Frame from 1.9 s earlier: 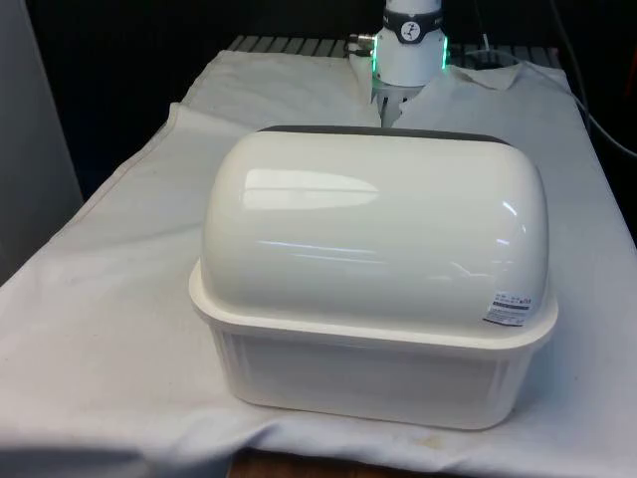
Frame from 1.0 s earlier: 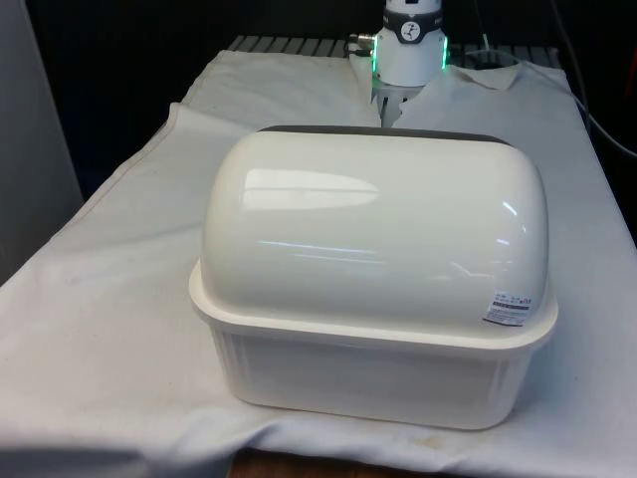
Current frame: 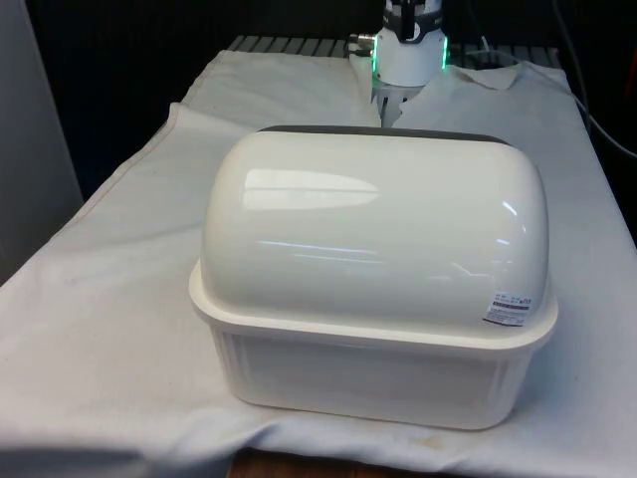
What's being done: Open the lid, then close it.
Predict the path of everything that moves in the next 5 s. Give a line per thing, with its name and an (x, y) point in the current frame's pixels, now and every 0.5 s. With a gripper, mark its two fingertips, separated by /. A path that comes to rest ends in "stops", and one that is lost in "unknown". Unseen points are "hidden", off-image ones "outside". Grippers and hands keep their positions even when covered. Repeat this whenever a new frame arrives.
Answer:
black two-finger gripper: (404, 38)/(411, 38) (397, 70)/(404, 70) (389, 99)/(396, 99) (371, 118)/(378, 118) (359, 137)/(366, 137) (367, 155)/(374, 155) (365, 165)/(373, 165) stops

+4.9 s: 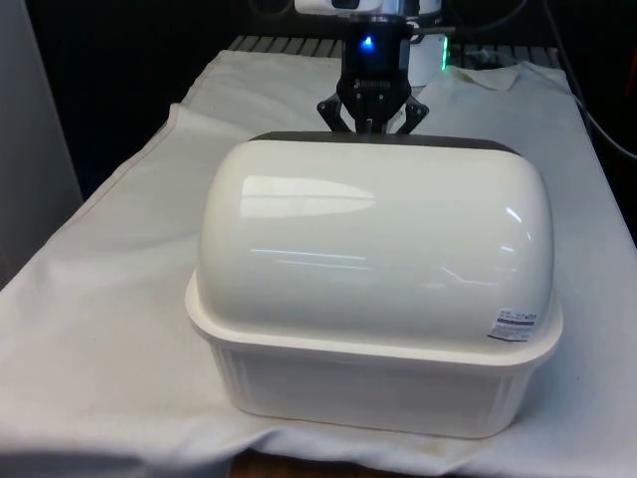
translucent grey lid with copper handle: (382, 174) (380, 176) (380, 179) (380, 188) (379, 198) (379, 203) (379, 203) (379, 203) (379, 203) (379, 203) (380, 198)
black two-finger gripper: (365, 171)/(373, 171) (361, 164)/(370, 164) (356, 142)/(365, 142) (357, 136)/(366, 136) (358, 130)/(367, 130) (361, 108)/(371, 108) (362, 84)/(372, 84) (359, 82)/(369, 82) (375, 105)/(385, 105) (392, 129)/(402, 129) (399, 135)/(408, 135)

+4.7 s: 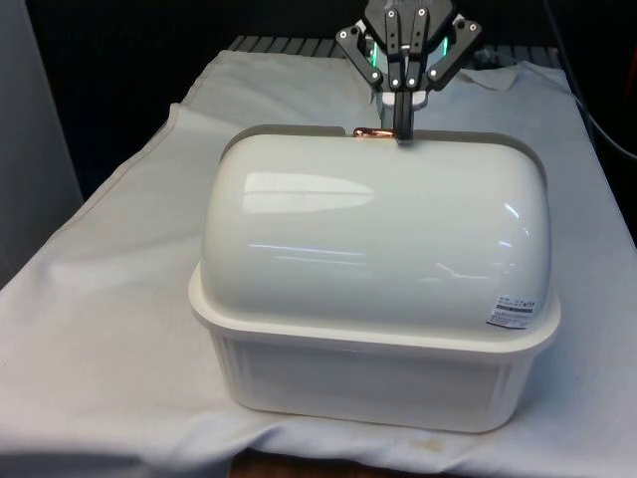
translucent grey lid with copper handle: (379, 203) (381, 194) (382, 185) (380, 197) (378, 203) (379, 202) (381, 192) (385, 184) (389, 178) stops
white domed plastic box: (375, 280) (376, 272) (377, 265) (375, 275) (374, 280) stops
black two-finger gripper: (398, 138)/(408, 138) (399, 132)/(409, 132) (400, 126)/(409, 126) (398, 138)/(408, 138) (396, 145)/(406, 145) (393, 134)/(403, 134) (396, 134)/(405, 134) (405, 140)/(414, 140) (414, 146)/(423, 146) (420, 138)/(429, 138) (425, 111)/(433, 111)

